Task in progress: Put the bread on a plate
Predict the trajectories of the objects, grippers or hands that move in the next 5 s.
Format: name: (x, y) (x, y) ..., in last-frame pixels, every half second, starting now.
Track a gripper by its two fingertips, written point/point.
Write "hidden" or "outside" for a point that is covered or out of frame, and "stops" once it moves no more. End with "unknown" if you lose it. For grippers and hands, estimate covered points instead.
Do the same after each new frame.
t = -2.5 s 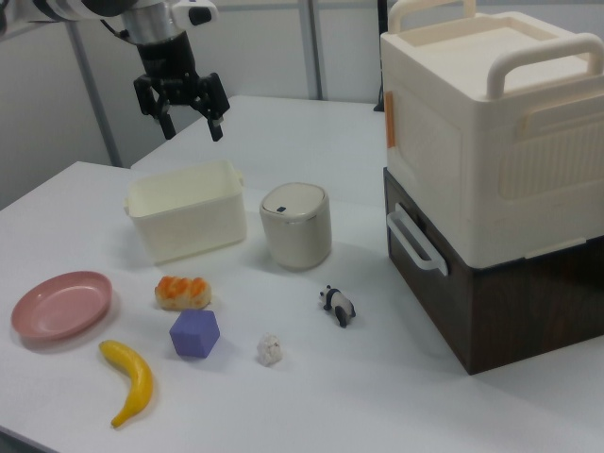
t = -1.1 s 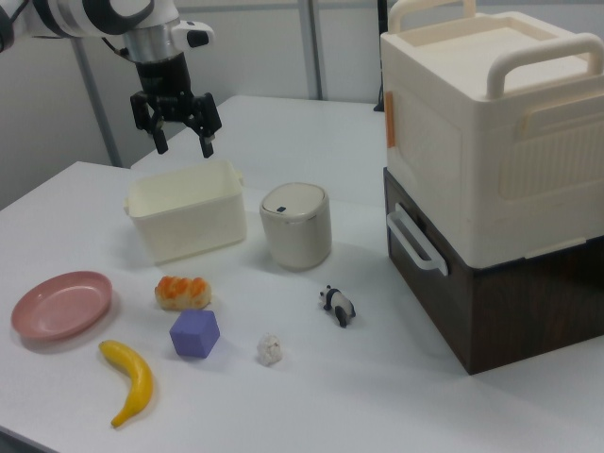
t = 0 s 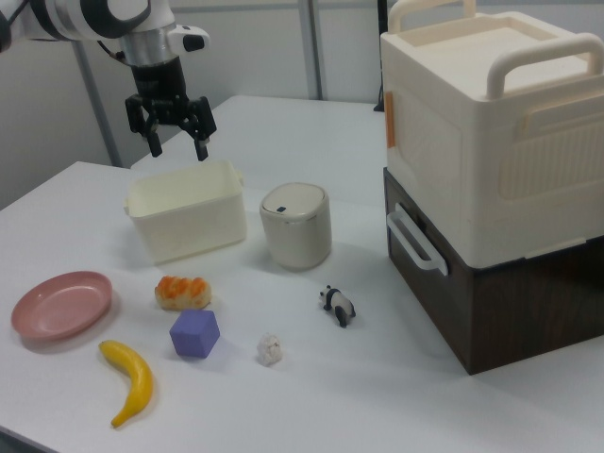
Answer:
gripper: (203, 160)/(161, 157) (202, 163)/(161, 160) (197, 162)/(155, 160) (172, 181)/(132, 180) (170, 202)/(135, 199) (167, 220)/(141, 213) (171, 236)/(158, 223) (177, 252)/(175, 236) (156, 269)/(154, 254) (160, 283)/(159, 269) (172, 289)/(169, 276)

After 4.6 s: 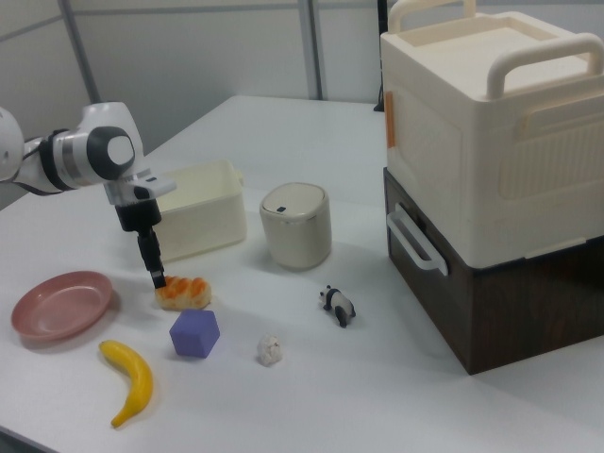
orange-topped bread roll: (183, 293) (183, 293) (184, 294) (184, 294) (186, 297) (185, 297) (181, 289) (174, 274) (166, 259) (134, 246) (99, 235)
gripper: (162, 288)/(161, 275) (175, 290)/(172, 276) (178, 293)/(175, 279) (181, 298)/(178, 284) (184, 304)/(181, 293) (185, 306)/(182, 297) (184, 304)/(183, 300) (185, 290)/(183, 286) (169, 268)/(166, 265) (134, 242)/(130, 238) (99, 236)/(94, 234)

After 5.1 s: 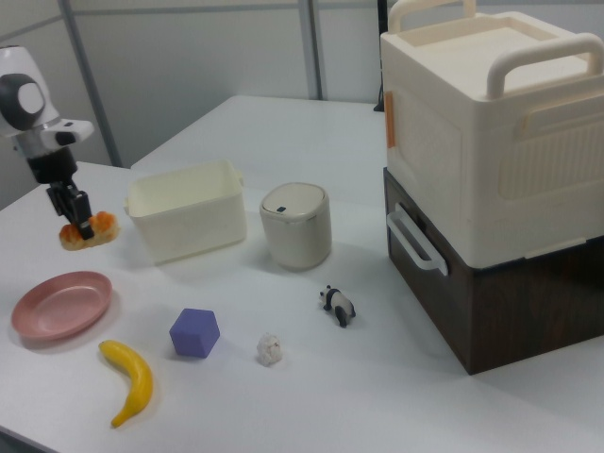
orange-topped bread roll: (89, 231) (56, 237) (42, 248) (55, 268) (67, 288) stops
gripper: (89, 238)/(84, 236) (46, 245)/(39, 244) (38, 246)/(30, 245) (38, 241)/(12, 240) (50, 229)/(24, 227) (128, 204)/(101, 200) (176, 183)/(145, 180) (195, 182)/(164, 178) (197, 181)/(164, 173) (190, 179)/(157, 168) (196, 177)/(164, 165)

